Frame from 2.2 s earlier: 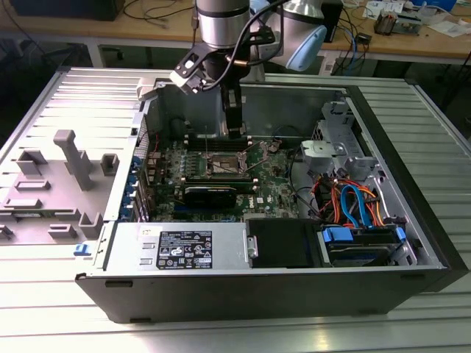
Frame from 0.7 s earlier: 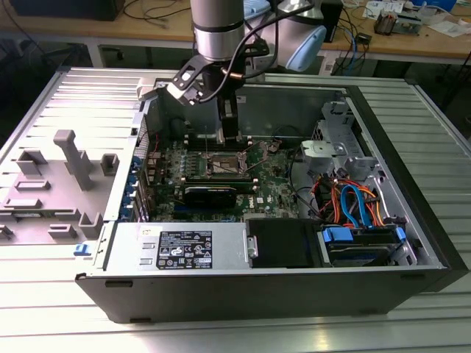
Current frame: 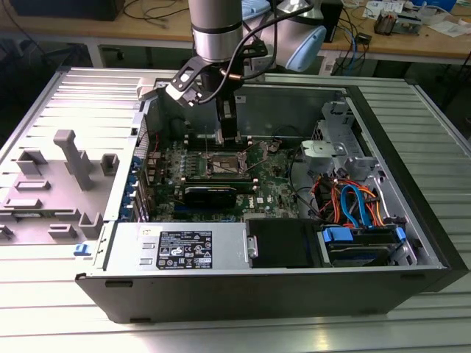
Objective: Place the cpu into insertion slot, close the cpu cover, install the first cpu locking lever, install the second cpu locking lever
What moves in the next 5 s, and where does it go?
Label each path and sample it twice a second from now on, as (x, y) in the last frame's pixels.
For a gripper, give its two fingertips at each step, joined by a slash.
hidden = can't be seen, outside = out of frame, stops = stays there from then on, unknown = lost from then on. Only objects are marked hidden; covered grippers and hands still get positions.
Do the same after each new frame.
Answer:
square silver CPU chip: (228, 137) (228, 137) (228, 139) (229, 143) (228, 148) (226, 151) (225, 152) (225, 153) (225, 155) (224, 157) (224, 158)
gripper: (230, 145)/(228, 131) (230, 145)/(227, 131) (230, 145)/(228, 131) (230, 150)/(228, 136) (228, 154)/(227, 140) (227, 159)/(226, 144) (227, 160)/(226, 146) (227, 161)/(226, 146) (227, 162)/(226, 148) (227, 164)/(226, 150) (226, 167)/(225, 152)

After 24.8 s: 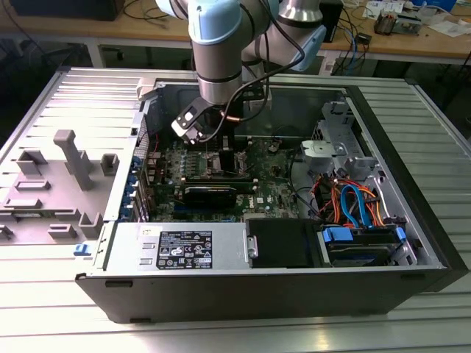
gripper: (229, 173)/(228, 153) (229, 174)/(228, 154) (229, 175)/(228, 155) (229, 174)/(228, 154) (229, 173)/(228, 156) (227, 174)/(226, 157) (227, 172)/(226, 155) (227, 173)/(226, 156) (227, 171)/(227, 153) (227, 168)/(227, 153) (228, 163)/(228, 156)

